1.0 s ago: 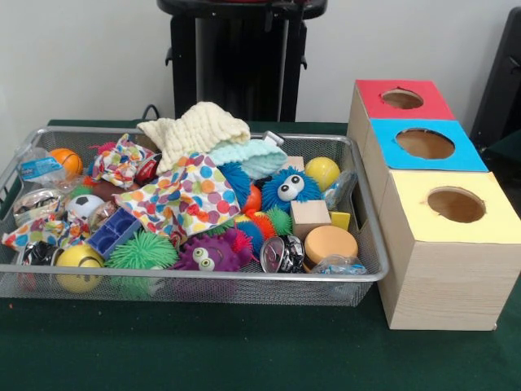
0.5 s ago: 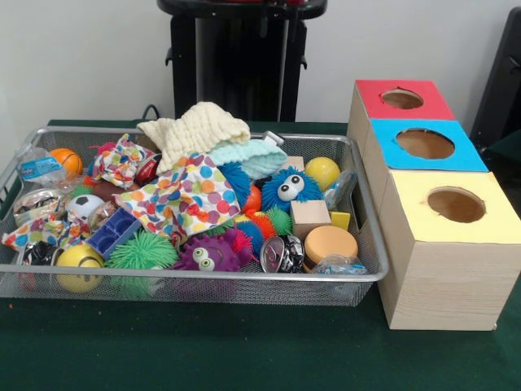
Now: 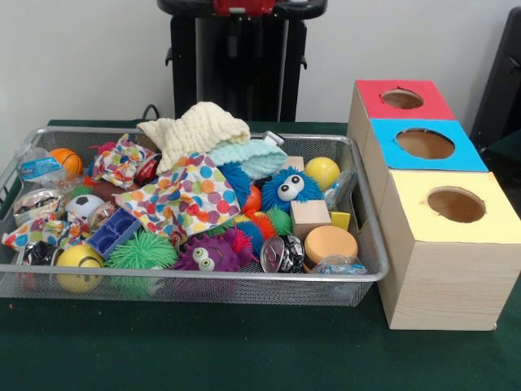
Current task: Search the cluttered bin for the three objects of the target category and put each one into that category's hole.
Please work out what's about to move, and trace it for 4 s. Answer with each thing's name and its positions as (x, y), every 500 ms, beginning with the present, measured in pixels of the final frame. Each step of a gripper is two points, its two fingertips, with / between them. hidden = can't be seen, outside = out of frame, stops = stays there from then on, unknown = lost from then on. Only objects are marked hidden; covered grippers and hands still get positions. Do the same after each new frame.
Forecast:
gripper: (246, 56)/(227, 55) (189, 59)/(172, 59) (150, 44)/(133, 41) (141, 39)/(124, 33) (136, 34)/(119, 27) (134, 33)/(117, 26) (138, 32)/(120, 25) (148, 30)/(127, 23) (178, 44)/(157, 40)

